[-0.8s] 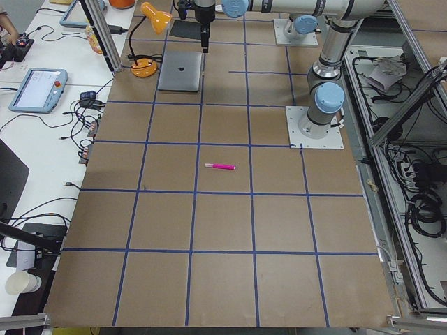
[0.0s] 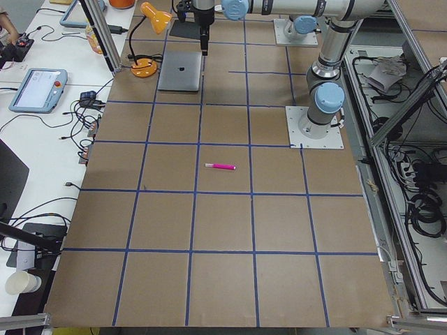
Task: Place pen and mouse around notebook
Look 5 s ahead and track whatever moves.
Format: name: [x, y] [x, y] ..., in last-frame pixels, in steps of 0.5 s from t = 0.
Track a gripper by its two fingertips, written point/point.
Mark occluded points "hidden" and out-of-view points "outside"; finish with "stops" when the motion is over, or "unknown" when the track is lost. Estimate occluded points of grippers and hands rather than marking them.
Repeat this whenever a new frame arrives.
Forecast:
pink pen: [220, 166] [220, 166] [220, 166] [220, 166] [220, 165] [220, 161] [220, 146] [216, 113] [217, 83] [218, 74] [219, 73]
robot's left gripper: [205, 55]/[206, 41] [210, 84]/[213, 68] [212, 129]/[216, 112] [215, 162]/[219, 145] [219, 170]/[221, 156] [220, 166]/[221, 163] [220, 150]/[219, 147] [218, 115]/[216, 113] [219, 78]/[217, 78] [223, 71]/[221, 71] [222, 71]/[218, 70]
robot's right gripper: outside outside outside outside [219, 1]/outside [221, 5]/outside [221, 10]/[221, 2] [222, 11]/[222, 3] [222, 12]/[222, 5] stops

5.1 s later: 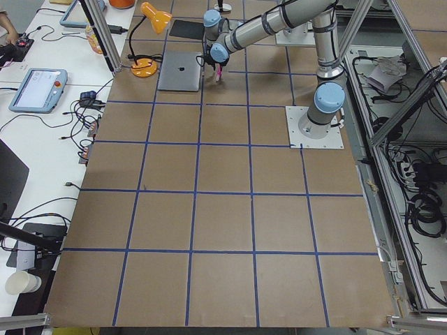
white computer mouse: [222, 8] [211, 10] [199, 12] [188, 14] [185, 20] [183, 26] stops
robot's left gripper: [221, 70]/[216, 70] [214, 62]/[201, 55] [212, 57]/[208, 43] [214, 62]/[215, 48] [216, 57]/[216, 43] stops
robot's right gripper: [222, 12]/[223, 7] [217, 7]/[217, 2] [202, 10]/[203, 5] [186, 19]/[188, 14] [182, 28]/[183, 23] [183, 30]/[184, 24] [184, 22]/[186, 14] [199, 1]/outside outside outside outside

